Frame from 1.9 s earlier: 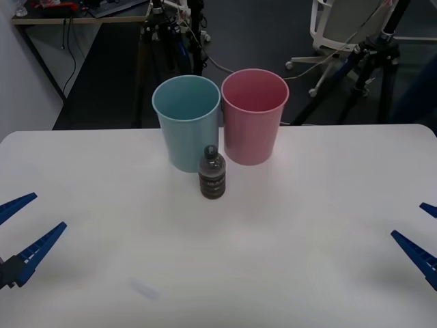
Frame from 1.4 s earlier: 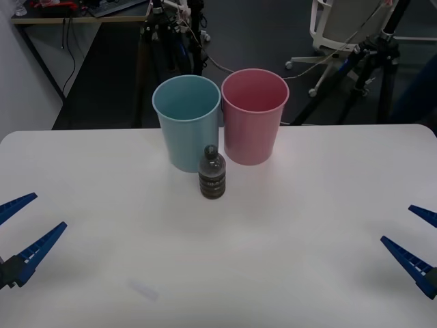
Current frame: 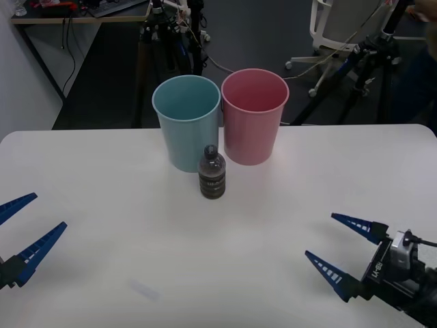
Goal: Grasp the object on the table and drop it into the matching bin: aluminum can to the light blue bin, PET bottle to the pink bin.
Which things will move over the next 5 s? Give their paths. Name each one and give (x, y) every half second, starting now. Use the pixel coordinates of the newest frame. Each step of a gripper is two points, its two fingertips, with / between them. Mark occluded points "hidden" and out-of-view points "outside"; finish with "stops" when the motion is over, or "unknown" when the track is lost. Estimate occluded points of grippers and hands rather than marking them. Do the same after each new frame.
robot's right gripper: (311, 253)/(335, 219) (282, 236)/(306, 207) (256, 224)/(281, 196) (237, 214)/(265, 189) (217, 207)/(247, 185) (206, 203)/(238, 183) (201, 197)/(234, 179) (201, 192)/(234, 175) (203, 183)/(236, 168) (197, 175)/(230, 160) (199, 172)/(230, 158)

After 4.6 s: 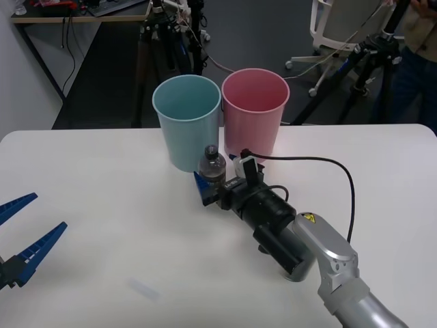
PET bottle with dark cap: (212, 174) (215, 172) (219, 169) (240, 178) (261, 187) (283, 193) (317, 164) (351, 136) (370, 102) (359, 65) (338, 40)
robot's right gripper: (196, 174)/(229, 159) (201, 171)/(228, 158) (212, 164)/(218, 161) (217, 171)/(224, 168) (241, 185)/(248, 182) (275, 185)/(282, 181) (318, 167)/(326, 163) (354, 135)/(362, 131) (360, 92)/(369, 88) (346, 55)/(354, 50) (328, 24)/(336, 20)

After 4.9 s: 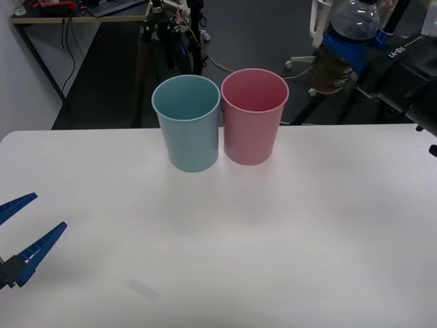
PET bottle with dark cap: (345, 42) (319, 34) (296, 31) (278, 38) (268, 44) (266, 44) (258, 72) (245, 122) stops
robot's right gripper: (334, 32)/(342, 27) (311, 20)/(319, 17) (289, 18)/(296, 16) (271, 30)/(278, 28) (260, 34)/(267, 33) (260, 34)/(267, 32) (249, 32)/(274, 28) (242, 33)/(278, 26) (240, 31)/(276, 24) (254, 40)/(290, 29) (283, 60)/(317, 45)

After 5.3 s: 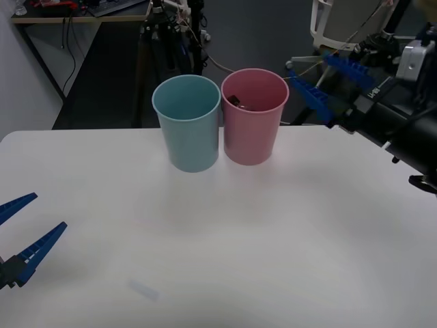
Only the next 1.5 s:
robot's right gripper: (296, 83)/(326, 63) (315, 141)/(340, 111) (324, 192)/(347, 156) (345, 214)/(369, 179)

